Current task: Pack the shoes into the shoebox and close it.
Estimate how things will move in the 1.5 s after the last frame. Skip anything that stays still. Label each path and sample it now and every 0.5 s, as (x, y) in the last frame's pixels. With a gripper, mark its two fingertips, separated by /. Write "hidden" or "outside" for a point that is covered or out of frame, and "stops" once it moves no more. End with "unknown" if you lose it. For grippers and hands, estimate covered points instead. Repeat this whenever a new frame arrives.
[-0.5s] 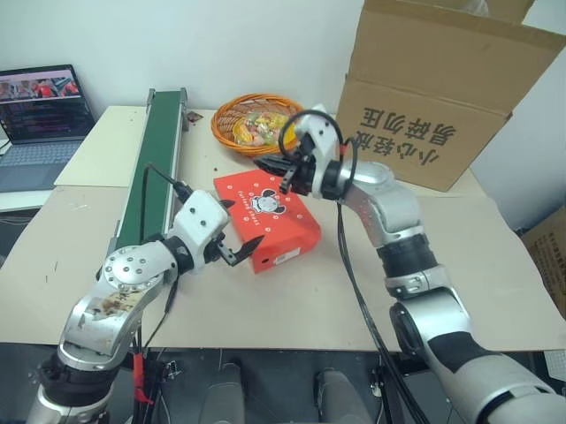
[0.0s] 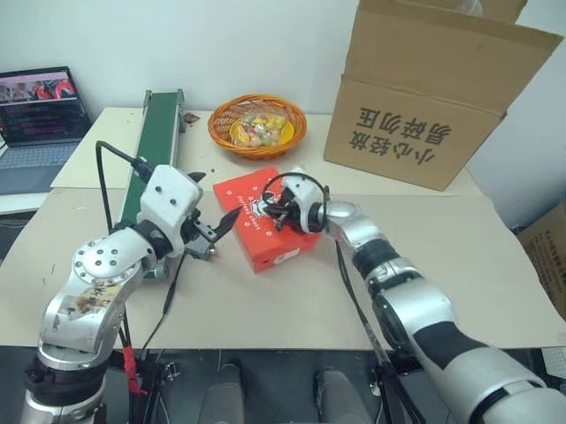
left gripper: (206, 174)/(242, 207) (211, 176)/(248, 208) (202, 185)/(239, 212) (192, 194)/(231, 216)
right gripper: (263, 210)/(264, 207) (259, 212)/(261, 208) (310, 209)/(312, 206) (361, 206)/(363, 204)

